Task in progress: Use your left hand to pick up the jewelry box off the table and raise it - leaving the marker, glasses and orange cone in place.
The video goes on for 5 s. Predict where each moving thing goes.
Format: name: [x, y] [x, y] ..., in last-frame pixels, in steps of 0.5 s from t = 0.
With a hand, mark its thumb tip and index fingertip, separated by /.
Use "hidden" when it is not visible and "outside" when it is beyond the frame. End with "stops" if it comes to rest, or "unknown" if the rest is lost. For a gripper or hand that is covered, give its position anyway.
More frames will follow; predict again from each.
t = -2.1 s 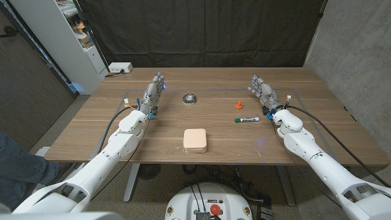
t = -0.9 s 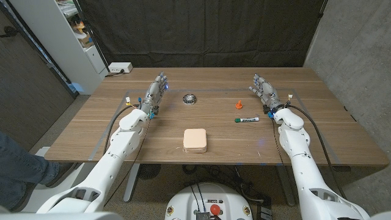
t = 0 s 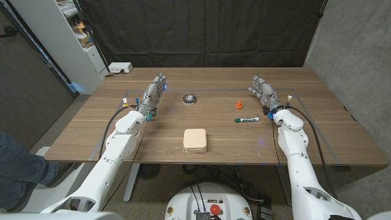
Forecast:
left robot hand: [164, 78]/[161, 73] [164, 78]/[162, 73] [164, 77]/[162, 73] [165, 77]/[162, 74] [166, 76]/[163, 74] [166, 76]/[164, 74] [168, 77]/[166, 75] [170, 78]/[169, 76] [172, 79]/[172, 76] stops

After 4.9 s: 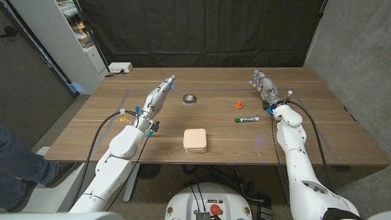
left robot hand: [172, 79]/[174, 76] [174, 81]/[177, 78] [176, 85]/[179, 81] [179, 89]/[181, 83] [181, 91]/[183, 85] [183, 93]/[184, 86] [186, 95]/[186, 87] [188, 97]/[187, 88] [190, 99]/[189, 90] [192, 101]/[190, 91] [194, 103]/[191, 92]

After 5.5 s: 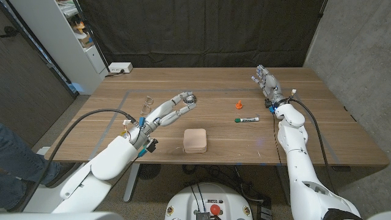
left robot hand: [195, 105]/[192, 93] [197, 107]/[193, 94] [199, 109]/[194, 94] [198, 110]/[193, 95] [198, 113]/[193, 94] [198, 115]/[194, 93] [199, 116]/[195, 93] [199, 119]/[197, 94] [199, 122]/[198, 95] [198, 124]/[197, 97] [196, 126]/[196, 98]

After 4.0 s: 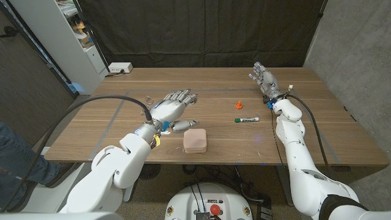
left robot hand: [199, 122]/[198, 95] [198, 124]/[197, 97] [196, 126]/[196, 98] [199, 128]/[197, 100] [201, 130]/[199, 102] [204, 132]/[200, 105] [205, 135]/[201, 109] [205, 137]/[200, 112] [205, 139]/[200, 114] [205, 141]/[200, 118] [205, 143]/[201, 119]
right robot hand: [249, 75]/[255, 63] [249, 75]/[255, 63] [248, 75]/[255, 64] [249, 75]/[255, 64] [250, 75]/[256, 64] [251, 75]/[258, 64] [253, 75]/[259, 64] [254, 76]/[260, 65] [255, 76]/[262, 65] [256, 77]/[264, 66] [258, 78]/[265, 67]

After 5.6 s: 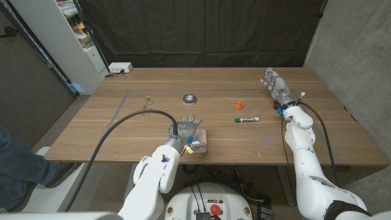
left robot hand: [206, 145]/[202, 120] [206, 146]/[202, 121] [206, 147]/[202, 123] [206, 148]/[202, 124] [206, 149]/[203, 126] [207, 151]/[203, 127] [206, 150]/[202, 128] [206, 150]/[202, 128] [206, 149]/[201, 128] [205, 148]/[200, 126] [204, 145]/[198, 124]

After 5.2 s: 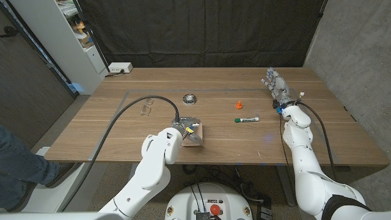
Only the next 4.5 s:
pale pink square jewelry box: [192, 134] [191, 133] [191, 131] [189, 128] [188, 125] [187, 122] [186, 120] [186, 117] [187, 114] [187, 110]
left robot hand: [203, 144]/[197, 123] [202, 143]/[197, 122] [202, 141]/[196, 120] [200, 138]/[195, 117] [198, 134]/[194, 114] [196, 131]/[193, 111] [194, 128]/[192, 108] [194, 125]/[193, 105] [194, 121]/[194, 102] [194, 118]/[196, 98]

